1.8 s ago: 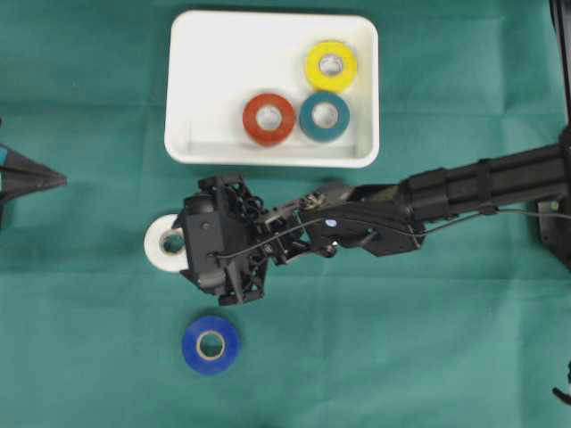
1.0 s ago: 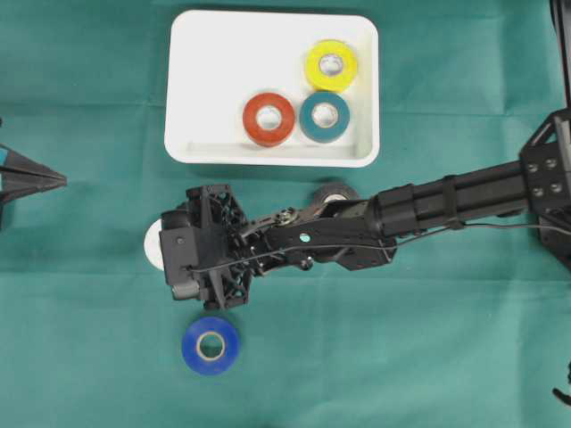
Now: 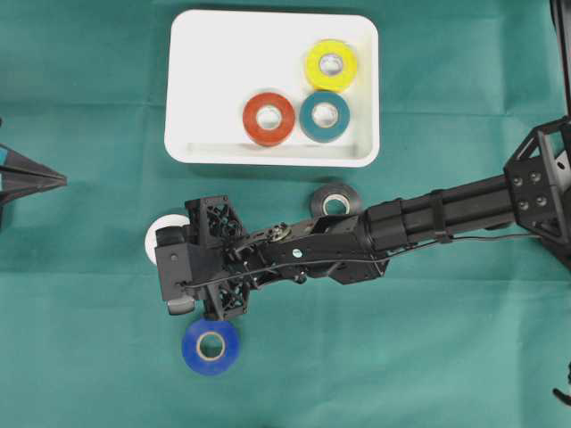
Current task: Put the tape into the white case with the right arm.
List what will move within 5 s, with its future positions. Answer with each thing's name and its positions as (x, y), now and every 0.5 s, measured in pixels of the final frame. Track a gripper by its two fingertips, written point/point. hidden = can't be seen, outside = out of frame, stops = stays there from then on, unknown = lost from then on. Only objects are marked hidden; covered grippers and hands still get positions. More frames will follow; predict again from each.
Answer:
white tape roll: (172, 242) (173, 240) (164, 229) (166, 222) hidden hidden hidden hidden hidden hidden (227, 67)
robot's right gripper: (179, 264)/(179, 255) (179, 263)/(179, 256) (171, 251)/(171, 244) (172, 240)/(172, 232) (171, 151)/(173, 144) (189, 76)/(192, 69) (217, 70)/(220, 64) (218, 70)/(221, 63) (212, 90)/(232, 44) (248, 99)/(267, 55) (328, 123)/(345, 78)

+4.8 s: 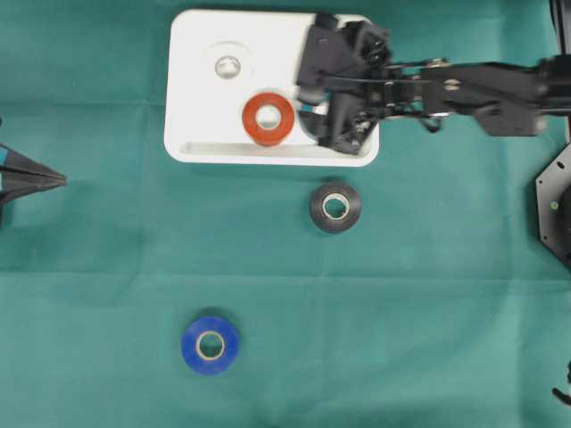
robot's right gripper: (302, 112)/(320, 67) (365, 136)/(381, 90) (423, 155)/(436, 108) (448, 167)/(458, 119) (452, 202)/(453, 153) (457, 230)/(452, 180) (446, 231)/(442, 181) (401, 238)/(396, 189) (350, 244)/(344, 195) (342, 244)/(336, 196) (345, 244)/(341, 197)

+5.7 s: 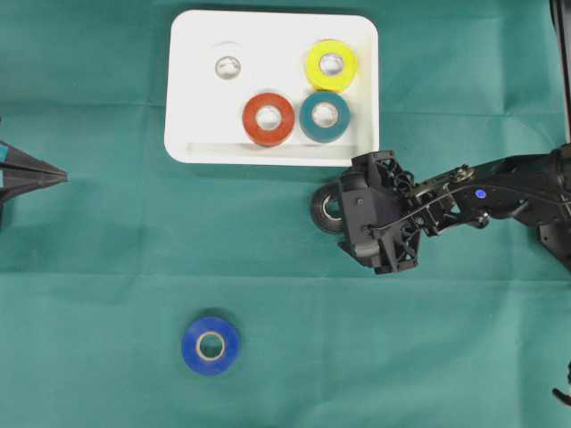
black tape roll: (335, 207) (335, 207) (327, 205) (325, 197) (313, 186) (267, 163) (263, 142) (282, 70) (288, 53) (283, 67) (282, 71)
robot's right gripper: (342, 245)/(338, 199) (339, 236)/(336, 209) (331, 226)/(331, 220) (324, 225)/(323, 219) (318, 205)/(317, 200) (262, 184)/(263, 178) (260, 165)/(261, 159) (276, 84)/(278, 78) (281, 72)/(284, 67) (277, 91)/(295, 46) (337, 107)/(354, 63)

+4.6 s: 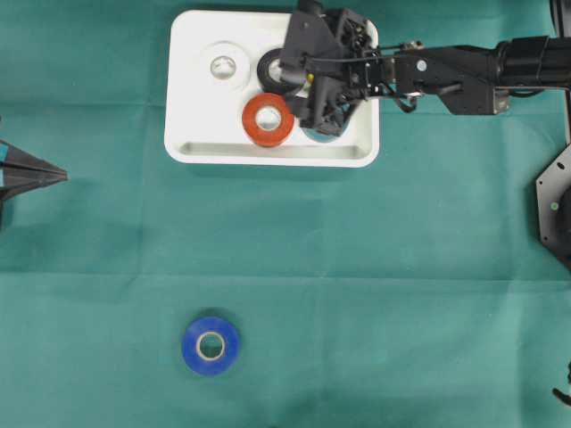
robot's right gripper: (285, 94)/(302, 51) (353, 110)/(371, 66) (421, 133)/(439, 88) (459, 145)/(476, 99) (463, 153)/(478, 107) (466, 222)/(462, 177) (466, 236)/(458, 192) (416, 260)/(405, 217) (333, 296)/(319, 253) (254, 332)/(241, 289) (206, 344)/(194, 300)

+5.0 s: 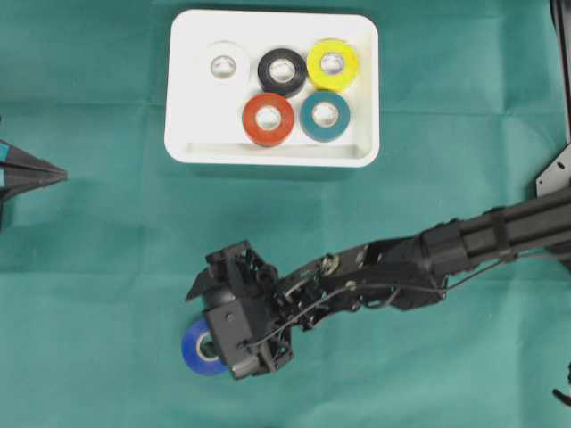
blue tape roll: (211, 345) (211, 345) (211, 345) (211, 345) (211, 335) (207, 325) (204, 308) (203, 246) (203, 158) (208, 111) (212, 106)
robot's right gripper: (206, 344)/(194, 300) (207, 338)/(203, 295) (211, 336)/(211, 294) (208, 333)/(210, 293) (207, 317)/(208, 310) (208, 310)/(209, 303) (209, 293)/(210, 286) (202, 226)/(204, 219) (207, 137)/(210, 131) (212, 89)/(216, 83) (225, 79)/(229, 73)

